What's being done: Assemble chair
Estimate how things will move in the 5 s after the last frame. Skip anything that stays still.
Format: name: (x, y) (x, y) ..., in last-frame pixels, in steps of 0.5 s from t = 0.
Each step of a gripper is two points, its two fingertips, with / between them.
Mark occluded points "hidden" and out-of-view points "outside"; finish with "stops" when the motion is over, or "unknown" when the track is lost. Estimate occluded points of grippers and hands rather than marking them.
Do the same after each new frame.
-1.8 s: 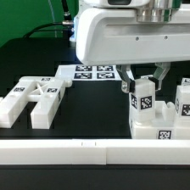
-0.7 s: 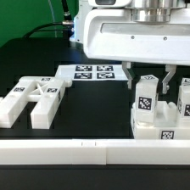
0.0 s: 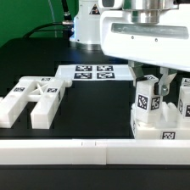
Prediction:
gripper: (144, 89)/(159, 93) (147, 89)/(159, 94) (136, 87)/(171, 95) (132, 89)/(174, 93) (129, 92)/(170, 92) (134, 92)/(160, 91) (138, 92)/(157, 92) (140, 91)/(158, 94) (143, 90)/(157, 95) (139, 89)/(162, 97) (134, 89)/(173, 96)

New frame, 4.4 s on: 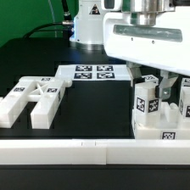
gripper: (142, 90)/(158, 96) (134, 89)/(171, 96) (128, 92)/(170, 94) (128, 94)/(168, 92) (134, 94)/(159, 92) (139, 94)/(157, 93) (140, 93)/(159, 94) (143, 92)/(158, 96) (139, 90)/(164, 98) (134, 91)/(174, 97) (129, 93)/(171, 95)

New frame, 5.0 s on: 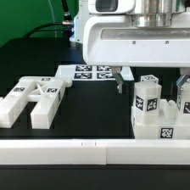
white chair leg: (147, 103) (146, 102) (146, 102) (146, 103) (146, 104) (147, 104) (147, 104) (147, 104) (147, 104) (143, 105) (136, 106)
white chair seat: (164, 120) (163, 119) (162, 119) (163, 119) (163, 120) (164, 121) (164, 121) (164, 121) (164, 121) (161, 121) (156, 122)
white chair leg: (187, 105) (186, 104) (186, 104) (187, 104) (187, 105) (188, 105) (188, 105) (188, 105) (188, 105) (185, 106) (180, 107)
gripper: (129, 93)/(171, 95) (127, 95)/(168, 93) (139, 95)/(157, 94) (137, 94)/(156, 96) (136, 94)/(150, 98) (136, 93)/(148, 98) (126, 92)/(162, 100) (123, 95)/(164, 98) (125, 96)/(166, 96) (134, 97)/(155, 96) (132, 97)/(150, 97)

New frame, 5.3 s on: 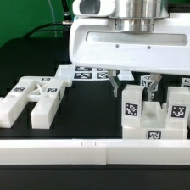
white chair leg: (132, 107) (137, 107) (140, 108) (141, 108) (141, 108) (141, 108) (141, 108) (140, 109) (139, 109) (138, 109) (137, 109)
white chair seat: (154, 122) (158, 124) (161, 125) (161, 125) (161, 125) (161, 125) (161, 125) (159, 126) (159, 126) (160, 126) (158, 126)
white chair leg: (178, 108) (182, 110) (184, 112) (184, 112) (184, 112) (184, 112) (184, 112) (182, 113) (183, 113) (183, 113) (181, 112)
gripper: (125, 98)/(144, 99) (129, 97)/(144, 101) (133, 97)/(145, 102) (123, 95)/(159, 104) (120, 98)/(162, 101) (120, 100)/(160, 99) (124, 101)/(154, 98) (130, 100)/(148, 99) (129, 99)/(148, 101) (132, 98)/(148, 102) (133, 97)/(143, 103)

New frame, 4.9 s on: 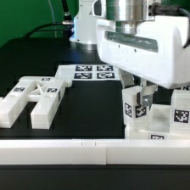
white chair leg: (136, 108) (140, 109) (140, 109) (140, 109) (140, 109) (136, 110) (134, 110) (127, 110) (129, 107) stops
white chair seat: (158, 126) (159, 126) (159, 126) (159, 126) (159, 126) (156, 126) (153, 127) (149, 126) (151, 124) stops
white chair leg: (181, 112) (182, 113) (182, 113) (182, 113) (182, 113) (179, 114) (176, 115) (172, 115) stops
gripper: (132, 98)/(143, 103) (135, 97)/(144, 103) (124, 95)/(157, 105) (121, 98)/(162, 101) (117, 101)/(159, 99) (117, 102)/(151, 98) (125, 101)/(143, 99) (119, 100)/(138, 101) (122, 96)/(139, 100) (112, 94)/(147, 103) (115, 77)/(151, 83)

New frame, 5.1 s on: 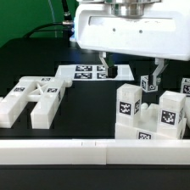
white chair leg: (129, 106) (129, 106) (129, 106) (125, 108) (124, 108) (121, 108) (118, 96) (118, 77) (107, 85) (94, 99) (88, 103)
white chair seat: (150, 123) (150, 123) (150, 123) (147, 124) (145, 125) (142, 124) (140, 112) (140, 94) (130, 98) (118, 102) (112, 98)
white chair leg: (172, 114) (172, 114) (172, 114) (168, 114) (167, 115) (164, 114) (163, 100) (165, 79) (152, 87) (138, 99) (129, 103)
gripper: (115, 77)/(150, 83) (113, 82)/(148, 88) (111, 99)/(145, 107) (111, 108)/(144, 116) (111, 112)/(143, 121) (112, 116)/(138, 123) (116, 116)/(133, 121) (116, 93)/(134, 96) (108, 87)/(125, 91) (93, 88)/(110, 92) (86, 81)/(102, 85)

